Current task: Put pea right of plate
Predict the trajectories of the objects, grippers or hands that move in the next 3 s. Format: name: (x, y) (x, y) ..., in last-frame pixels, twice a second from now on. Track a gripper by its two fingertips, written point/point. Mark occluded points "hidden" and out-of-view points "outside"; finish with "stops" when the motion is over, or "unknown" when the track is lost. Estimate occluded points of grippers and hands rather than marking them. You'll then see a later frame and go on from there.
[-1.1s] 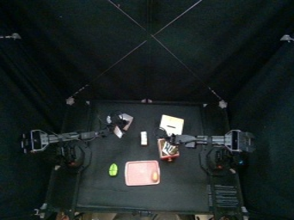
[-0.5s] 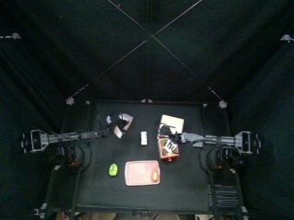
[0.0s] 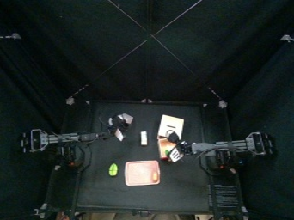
green pea pod: (168, 154) (170, 161) (171, 168) (172, 173) stops
robot's left gripper: (133, 129)/(133, 130) (135, 140)/(135, 141) (134, 141)/(135, 143) stops
robot's right gripper: (166, 160)/(170, 156) (167, 169)/(172, 165) (168, 175)/(173, 171) (169, 174)/(175, 171) (169, 175)/(174, 172) (168, 175)/(175, 171) (168, 177)/(175, 173)

